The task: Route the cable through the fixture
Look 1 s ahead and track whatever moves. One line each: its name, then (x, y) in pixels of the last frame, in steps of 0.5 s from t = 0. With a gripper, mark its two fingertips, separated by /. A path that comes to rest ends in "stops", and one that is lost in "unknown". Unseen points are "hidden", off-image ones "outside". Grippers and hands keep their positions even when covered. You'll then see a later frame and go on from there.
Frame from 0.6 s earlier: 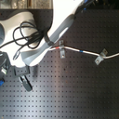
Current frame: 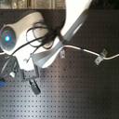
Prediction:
robot's right gripper: (33, 49)/(32, 48) (36, 50)/(36, 49) (37, 49)/(37, 48)

